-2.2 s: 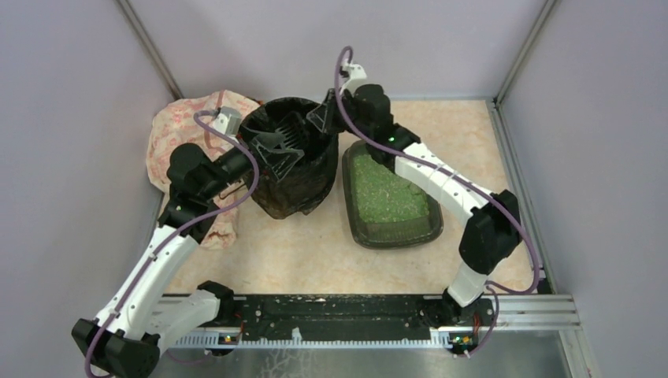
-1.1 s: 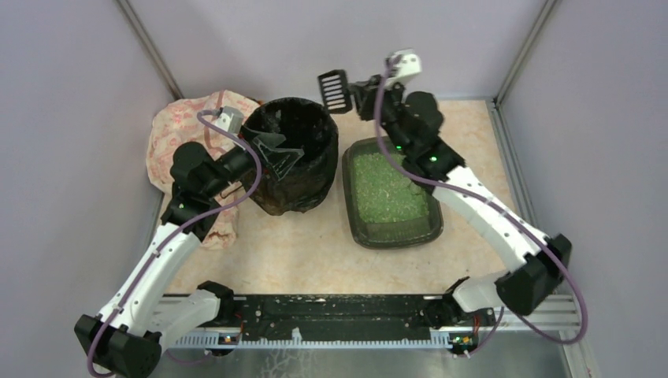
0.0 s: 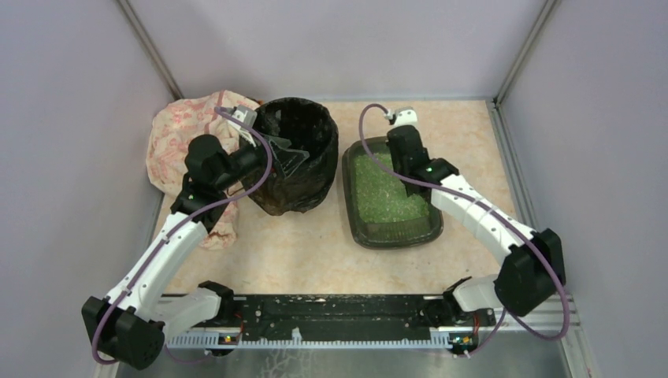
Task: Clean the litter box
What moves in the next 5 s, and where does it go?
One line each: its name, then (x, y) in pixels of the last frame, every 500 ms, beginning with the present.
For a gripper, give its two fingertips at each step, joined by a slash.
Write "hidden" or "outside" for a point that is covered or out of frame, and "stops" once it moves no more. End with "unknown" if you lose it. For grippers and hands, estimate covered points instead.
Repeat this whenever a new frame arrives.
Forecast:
black slotted litter scoop: (409, 182) hidden hidden (397, 176) (394, 176) (394, 176) (392, 180) (385, 183) (385, 183) (389, 179) (394, 175)
robot's right gripper: (403, 157)/(407, 156) (405, 147)/(409, 146) (397, 151)/(401, 150) (384, 152)/(387, 151) (388, 147)/(392, 146) (409, 160)/(412, 160) (404, 169)/(406, 170) (396, 171)/(398, 172) (400, 171)/(402, 172) (409, 164)/(411, 166) (428, 164)/(429, 166)

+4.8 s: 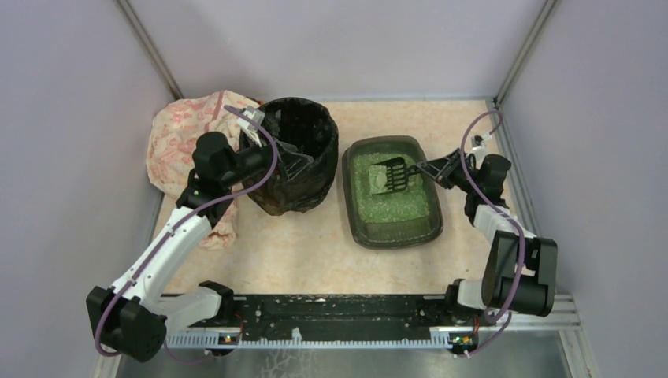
black slotted litter scoop: (394, 174) (396, 176) (397, 176) (403, 176) (406, 171) (408, 163) (410, 156) (392, 122) (344, 109) (303, 115) (291, 116)
green litter clump: (379, 180) (386, 180) (389, 181) (395, 181) (398, 176) (399, 168) (401, 160) (383, 130) (336, 119) (299, 132) (285, 162)
robot's left gripper: (296, 147)/(312, 157) (298, 149)/(313, 158) (300, 149)/(314, 159) (300, 149)/(314, 158) (300, 149)/(314, 158) (300, 148)/(314, 157) (291, 125)/(309, 128) (294, 135)/(312, 136) (292, 137)/(310, 138) stops
robot's right gripper: (420, 164)/(421, 165) (427, 172)/(427, 173) (435, 168)/(435, 170) (433, 170)/(433, 172) (437, 177)/(437, 179) (436, 175)/(437, 176) (443, 153)/(443, 155) (427, 115)/(427, 117) (377, 96)/(378, 97) (328, 100)/(330, 100) (303, 111)/(306, 108)

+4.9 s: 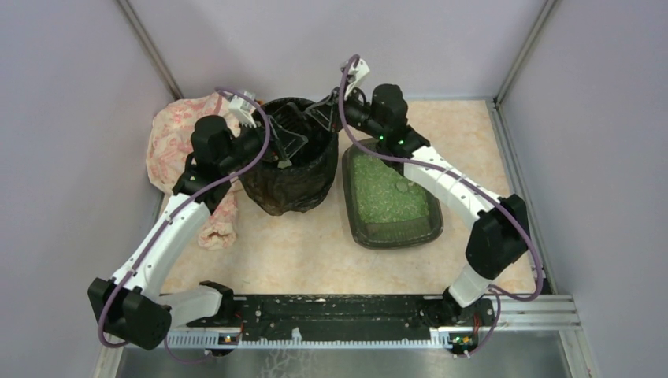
black slotted litter scoop: (292, 118) (287, 107) (396, 84) (412, 145) (412, 168) (413, 173) (400, 175) (388, 175) (383, 177) (393, 170) (400, 171)
green litter clump: (402, 186) (402, 186) (402, 186) (402, 186) (402, 186) (402, 186) (392, 185) (379, 184) (374, 183) (378, 175) (386, 173)
robot's right gripper: (307, 109)/(309, 107) (310, 94)/(312, 92) (423, 79)/(426, 79) (431, 137)/(435, 138) (421, 153)/(425, 153) (416, 154)/(420, 153) (405, 158)/(408, 157) (397, 158)/(400, 158) (393, 164)/(395, 165) (413, 156)/(415, 157) (431, 164)/(432, 166)

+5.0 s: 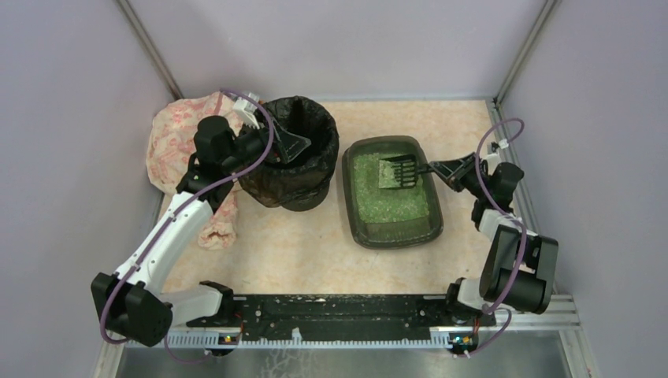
black slotted litter scoop: (401, 171) (398, 169) (399, 174) (405, 173) (403, 165) (400, 157) (377, 118) (329, 114) (301, 119) (319, 106) (361, 112)
green litter clump: (386, 172) (385, 173) (386, 179) (394, 178) (395, 167) (396, 156) (373, 117) (326, 117) hidden hidden hidden
robot's right gripper: (431, 163)/(432, 164) (430, 161)/(431, 162) (430, 167)/(430, 168) (436, 168)/(436, 170) (428, 171)/(429, 173) (430, 164)/(430, 166) (413, 110)/(414, 111) (355, 93)/(356, 93) (300, 103)/(303, 101) (310, 102)/(313, 100) (412, 83)/(416, 82)

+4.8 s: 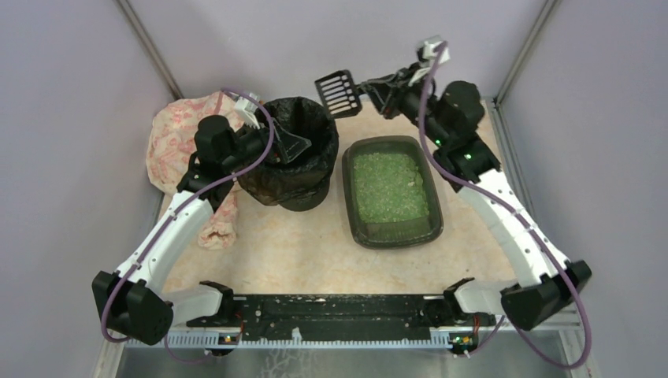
black slotted litter scoop: (341, 93) (392, 141) hidden hidden hidden (390, 172) (391, 174) (390, 177) (390, 179) (394, 178) (396, 173)
robot's right gripper: (364, 81)/(368, 80) (420, 124)/(424, 124) (402, 146)/(406, 144) (399, 150)/(402, 149) (387, 155)/(391, 154) (385, 152)/(388, 151) (404, 154)/(407, 154) (397, 165)/(400, 166) (406, 171)/(408, 172) (419, 167)/(420, 168) (426, 164)/(426, 166)

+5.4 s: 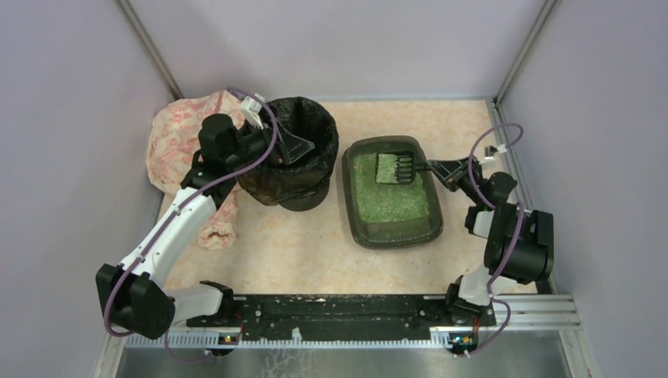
black slotted litter scoop: (398, 168) (391, 172) (395, 171) (401, 169) (403, 166) (393, 163) (374, 125) (324, 115) (298, 117) hidden (333, 78)
cluster of small green litter bits: (386, 168) (379, 174) (385, 173) (392, 170) (396, 166) (386, 165) (365, 130) (317, 121) (286, 123) hidden hidden
robot's right gripper: (428, 161)/(428, 163) (423, 164)/(423, 165) (425, 165)/(425, 166) (431, 166)/(430, 168) (429, 163)/(429, 164) (425, 157)/(425, 159) (410, 112)/(410, 114) (353, 87)/(353, 89) (315, 101)/(317, 101) (287, 117)/(290, 114) (334, 81)/(338, 79)

